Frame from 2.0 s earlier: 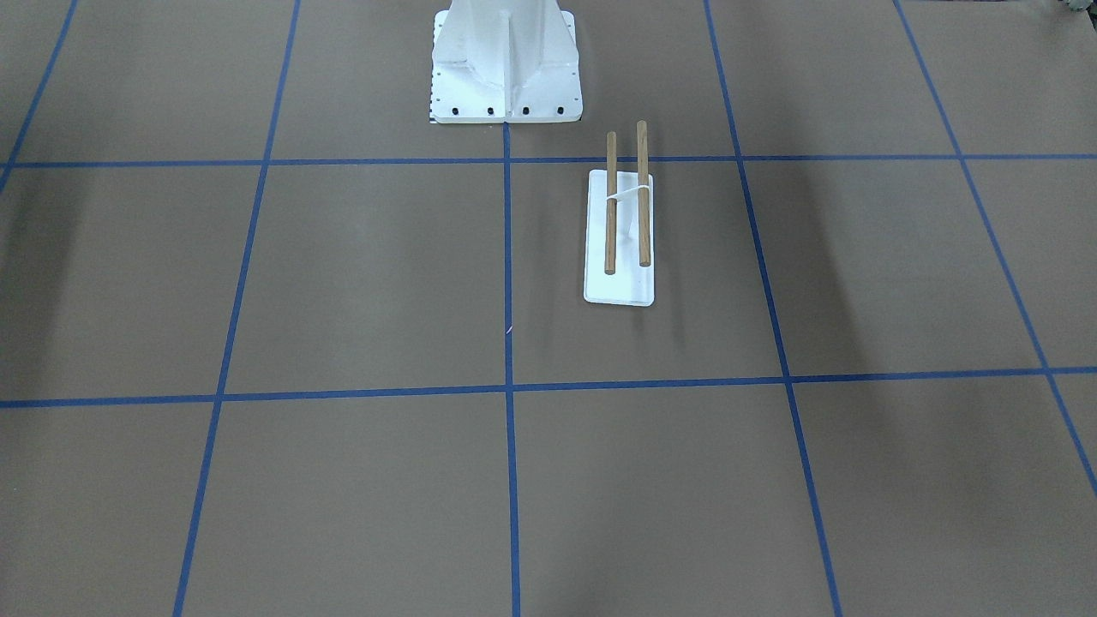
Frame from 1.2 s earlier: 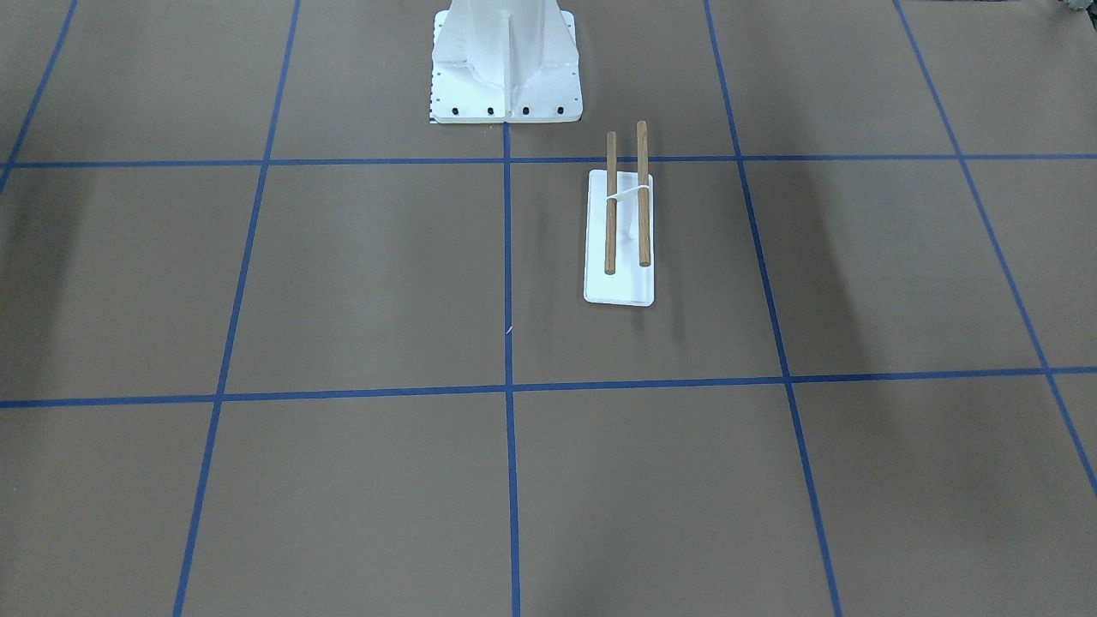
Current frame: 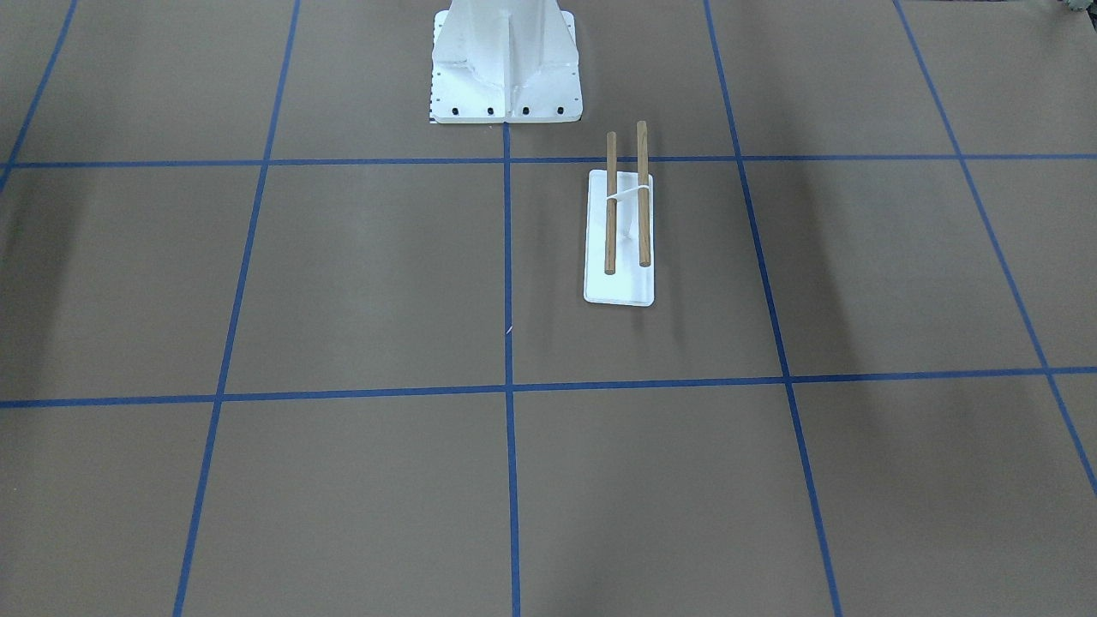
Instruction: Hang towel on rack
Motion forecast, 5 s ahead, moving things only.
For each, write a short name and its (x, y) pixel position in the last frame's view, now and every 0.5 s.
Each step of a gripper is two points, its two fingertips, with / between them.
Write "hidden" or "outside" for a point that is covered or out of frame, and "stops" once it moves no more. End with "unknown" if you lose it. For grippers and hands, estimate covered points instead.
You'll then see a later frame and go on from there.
blue towel: hidden hidden hidden hidden hidden hidden hidden hidden hidden (69, 271) (180, 260)
robot's left gripper: outside outside outside outside outside outside outside outside outside (1036, 329)/(1003, 359) (837, 340)/(804, 380)
robot's right gripper: outside outside outside outside outside outside outside outside outside outside (244, 219)/(241, 220)

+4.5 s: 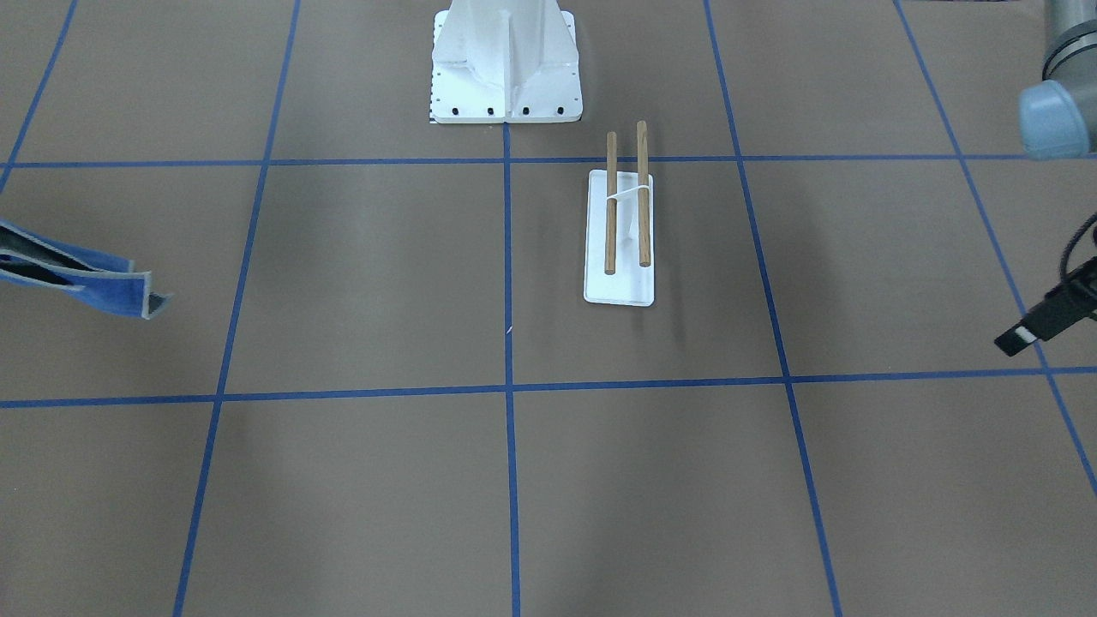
blue towel: (69, 271) (181, 260) (294, 248) (396, 238) (402, 236) (406, 235) (415, 235) (455, 236) (494, 236) (530, 209) (565, 161)
robot's left gripper: (1034, 330)/(1001, 359) (836, 340)/(802, 380) (681, 317)/(643, 356) (540, 265)/(505, 307) (489, 239)/(459, 285) (470, 223)/(439, 268) (459, 224)/(438, 253) (455, 233)/(455, 233) (493, 202)/(493, 202) (545, 135)/(544, 136) (583, 93)/(583, 93)
robot's right gripper: (1, 249)/outside (246, 218)/(243, 219) (331, 205)/(329, 205) (368, 201)/(366, 202) (382, 196)/(380, 197) (386, 192)/(383, 193) (385, 192)/(383, 193) (391, 186)/(380, 190) (377, 162)/(314, 182) (323, 164)/(239, 187) (312, 169)/(226, 191)

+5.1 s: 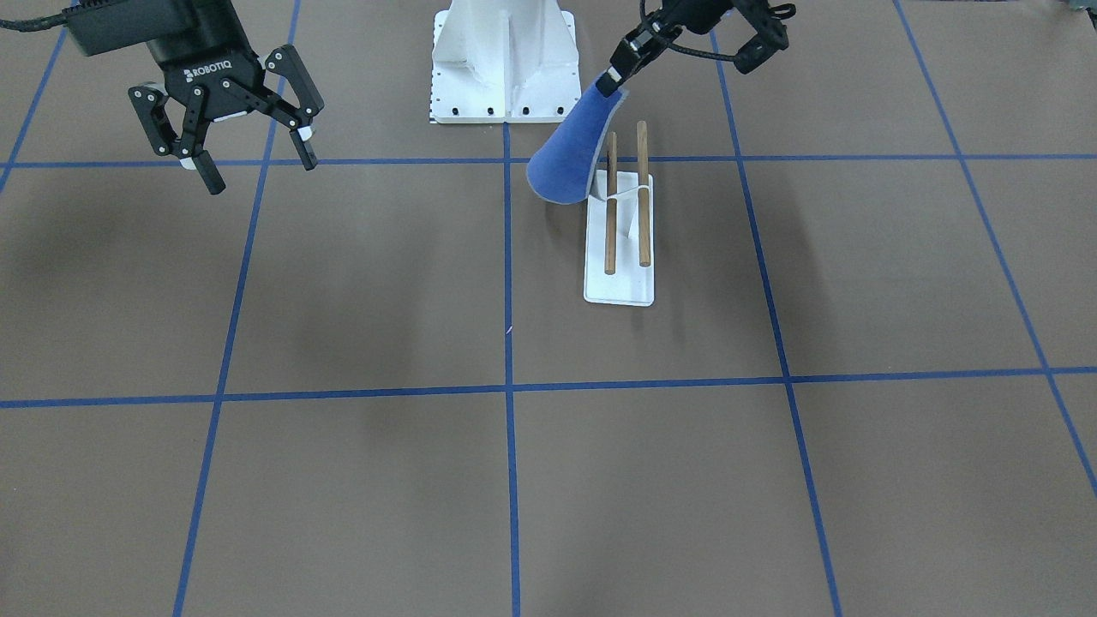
blue towel: (571, 153) (597, 174) (624, 195) (647, 214) (634, 212) stops
robot's left gripper: (597, 93)/(597, 94) (697, 163)/(697, 163) (758, 212)/(758, 213) (779, 214)/(763, 228) (889, 236)/(853, 258) (1067, 246)/(1012, 258) outside outside outside outside outside
robot's right gripper: (311, 169)/(226, 191) (310, 170)/(224, 191) (311, 168)/(225, 190) (300, 166)/(215, 189) (216, 190)/(123, 201) (38, 218)/outside outside outside outside outside outside

